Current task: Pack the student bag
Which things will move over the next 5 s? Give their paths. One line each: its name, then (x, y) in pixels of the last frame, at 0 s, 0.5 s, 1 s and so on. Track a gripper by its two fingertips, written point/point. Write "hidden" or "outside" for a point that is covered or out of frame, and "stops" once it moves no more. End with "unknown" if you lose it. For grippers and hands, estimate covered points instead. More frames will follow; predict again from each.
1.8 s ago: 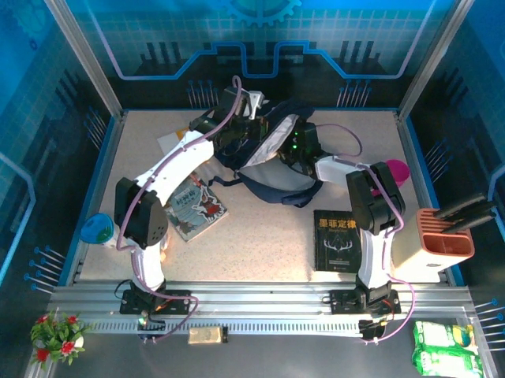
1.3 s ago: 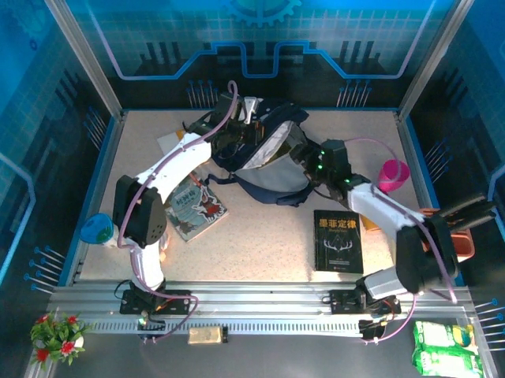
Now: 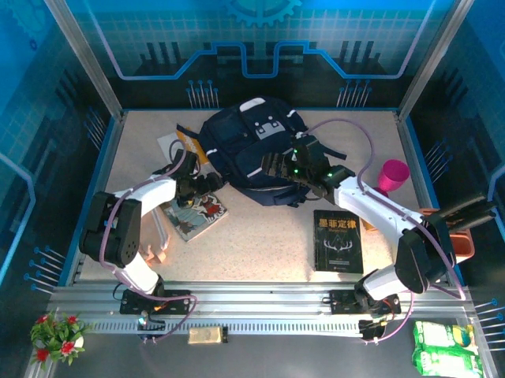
teal illustrated book: (192, 206) (205, 219) (215, 228) (215, 228) (215, 228) (215, 228) (216, 225) (218, 221) (207, 209) (208, 168) (218, 141)
robot's left gripper: (194, 198)/(217, 186) (206, 205)/(228, 194) (213, 211)/(234, 197) (182, 223)/(203, 207) (183, 231)/(201, 215) (187, 231)/(204, 216) (192, 221)/(203, 212) (200, 218)/(205, 214) (189, 204)/(190, 203) (194, 165)/(195, 164) (204, 142)/(204, 141)
robot's right gripper: (268, 162)/(293, 167) (266, 165)/(291, 170) (256, 167)/(281, 170) (217, 199)/(236, 195) (217, 211)/(232, 208) (218, 212)/(232, 210) (219, 212)/(233, 209) (220, 212)/(234, 209) (229, 197)/(246, 194) (250, 175)/(267, 184) (243, 153)/(250, 172)

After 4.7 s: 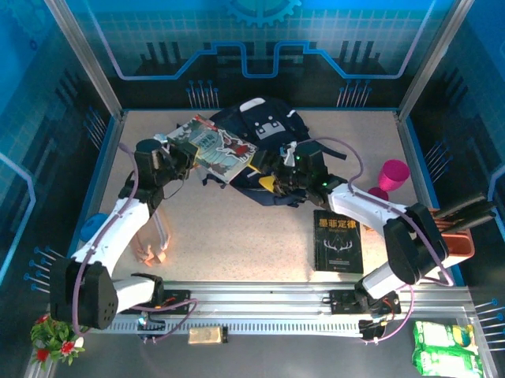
navy blue backpack: (260, 150) (260, 150) (260, 150) (260, 150) (260, 150) (260, 150) (260, 150) (258, 150) (261, 152) (263, 155) (266, 159)
teal illustrated book: (213, 148) (222, 137) (223, 135) (239, 139) (301, 132) (339, 150) (342, 156) (345, 156) (357, 158) (336, 160) (305, 161)
robot's left gripper: (198, 149)/(198, 148) (205, 140)/(205, 139) (207, 138)/(207, 137) (210, 151)/(212, 138) (234, 155)/(255, 148) (266, 162)/(288, 172) (272, 162)/(286, 174) (278, 169)/(282, 172) (279, 154)/(279, 154) (278, 139)/(279, 140) (279, 139)/(280, 139)
robot's right gripper: (249, 164)/(260, 180) (238, 148)/(243, 165) (239, 147)/(241, 156) (251, 149)/(251, 150) (313, 146)/(313, 146) (344, 165)/(345, 165) (347, 169)/(348, 170) (348, 169)/(348, 170) (361, 171)/(362, 172) (337, 175)/(338, 175) (307, 172)/(307, 173)

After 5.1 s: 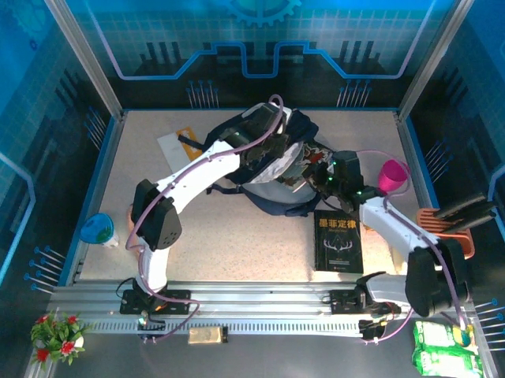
teal illustrated book: (299, 161) (279, 154) hidden hidden hidden hidden hidden hidden hidden hidden hidden
white and orange notebook: (183, 151) (183, 151) (183, 151) (183, 151) (183, 151) (183, 151) (183, 151) (183, 161) (188, 184) (197, 211) (200, 221)
robot's left gripper: (278, 138)/(279, 138) (273, 136)/(274, 136) (271, 134)/(271, 134) (266, 137)/(267, 137) (239, 151)/(258, 148) (185, 167)/(207, 155) (182, 163)/(202, 150) (180, 174)/(201, 162) (182, 204)/(204, 190) (194, 234)/(219, 224) (183, 227)/(208, 215)
robot's right gripper: (303, 173)/(304, 174) (288, 165)/(288, 166) (272, 157)/(276, 163) (285, 160)/(296, 172) (320, 162)/(342, 176) (316, 161)/(340, 174) (312, 163)/(336, 175) (311, 163)/(334, 176) (307, 162)/(330, 175) (285, 160)/(309, 168) (243, 178)/(263, 178)

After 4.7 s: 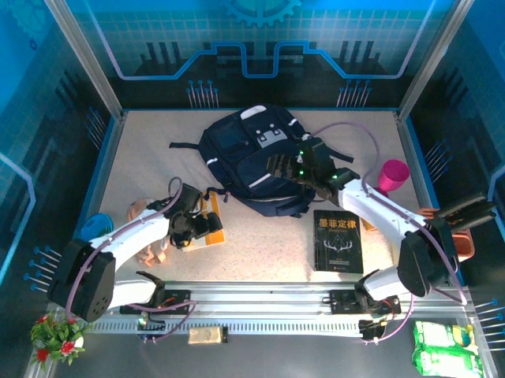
white and orange notebook: (200, 221) (200, 221) (201, 221) (206, 221) (216, 224) (218, 223) (220, 222) (215, 219) (206, 213) (196, 208) (194, 178)
robot's left gripper: (192, 241)/(217, 229) (176, 224)/(198, 211) (173, 222)/(192, 210) (177, 221)/(193, 211) (191, 228)/(202, 221) (194, 230)/(204, 223) (199, 229)/(209, 222) (207, 223)/(213, 217) (206, 224)/(210, 221) (194, 215)/(194, 214) (184, 183)/(184, 183)
robot's right gripper: (273, 164)/(297, 169) (226, 190)/(241, 189) (205, 211)/(213, 209) (214, 218)/(221, 216) (223, 214)/(232, 211) (224, 217)/(234, 215) (226, 215)/(236, 213) (227, 215)/(236, 213) (227, 215)/(236, 213) (228, 208)/(244, 205) (250, 181)/(270, 183)

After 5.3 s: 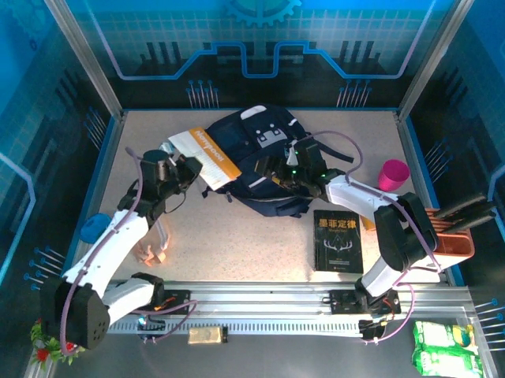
white and orange notebook: (204, 158) (223, 139) (225, 139) (229, 138) (243, 139) (297, 142) (337, 149) (346, 154) (344, 157) (342, 160) (305, 166)
robot's left gripper: (200, 163)/(200, 163) (218, 146)/(218, 146) (221, 142)/(221, 142) (223, 143)/(223, 143) (223, 151)/(224, 148) (238, 159)/(253, 152) (275, 172)/(293, 182) (275, 177)/(287, 185) (281, 179)/(283, 180) (267, 150)/(267, 150) (267, 146)/(268, 146)
robot's right gripper: (257, 169)/(272, 179) (251, 155)/(259, 170) (246, 153)/(251, 168) (246, 154)/(247, 160) (251, 153)/(251, 153) (305, 150)/(305, 150) (344, 165)/(344, 165) (347, 166)/(348, 166) (349, 168)/(349, 168) (345, 172)/(345, 172) (314, 176)/(314, 176)

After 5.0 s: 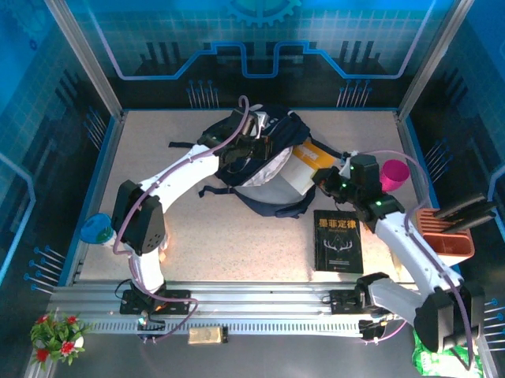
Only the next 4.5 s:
navy blue backpack: (262, 161) (262, 161) (260, 160) (254, 160) (235, 160) stops
white and orange notebook: (305, 166) (286, 161) (268, 155) hidden (246, 153) hidden hidden hidden hidden hidden
black book with antlers: (338, 241) (338, 241) (338, 241) (338, 241) (338, 241) (337, 240) (333, 235) (315, 214) (312, 210) (312, 210)
robot's left gripper: (267, 146)/(268, 146) (266, 145)/(267, 145) (264, 143)/(265, 143) (259, 146)/(259, 145) (229, 156)/(240, 155) (219, 162)/(242, 159) (228, 163)/(249, 159) (252, 181)/(274, 178) (281, 203)/(303, 202) (285, 209)/(302, 207)
robot's right gripper: (313, 176)/(314, 176) (291, 172)/(291, 172) (275, 164)/(276, 165) (267, 164)/(275, 174) (296, 174)/(315, 183) (312, 214)/(333, 223) (305, 208)/(323, 218) (293, 183)/(310, 193) (328, 192)/(346, 201) (331, 214)/(341, 218)

